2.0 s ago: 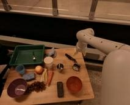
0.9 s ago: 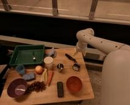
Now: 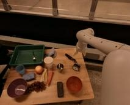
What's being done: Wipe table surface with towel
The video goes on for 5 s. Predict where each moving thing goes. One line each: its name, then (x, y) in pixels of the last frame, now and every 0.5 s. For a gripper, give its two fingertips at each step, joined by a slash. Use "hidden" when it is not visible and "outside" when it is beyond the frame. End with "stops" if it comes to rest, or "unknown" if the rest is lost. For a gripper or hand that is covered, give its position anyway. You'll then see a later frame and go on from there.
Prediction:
small blue-grey towel: (51, 53) (51, 53) (51, 53) (51, 53) (51, 53) (51, 53) (51, 53) (51, 53) (51, 53) (52, 54) (54, 55)
robot's right gripper: (75, 55)/(85, 55) (74, 54)/(84, 53) (65, 50)/(75, 48) (59, 47)/(68, 45) (59, 47)/(68, 46) (55, 47)/(64, 46) (51, 51)/(60, 49) (47, 52)/(56, 51) (48, 53)/(55, 51) (53, 52)/(54, 51) (56, 51)/(57, 51)

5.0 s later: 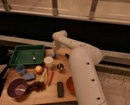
small blue-grey towel: (54, 55) (56, 52) (49, 51) (53, 53) (58, 54) (57, 52) (52, 52) (54, 53) (58, 53) (55, 52) (51, 52)
robot's right gripper: (56, 51)/(57, 51) (58, 47)/(59, 47) (50, 47)/(51, 47) (51, 48)/(52, 48) (60, 49)/(61, 49) (59, 47)/(60, 47) (53, 47)/(53, 47) (56, 50)/(57, 49) (61, 50)/(62, 50) (56, 47)/(56, 47) (50, 48)/(51, 48)

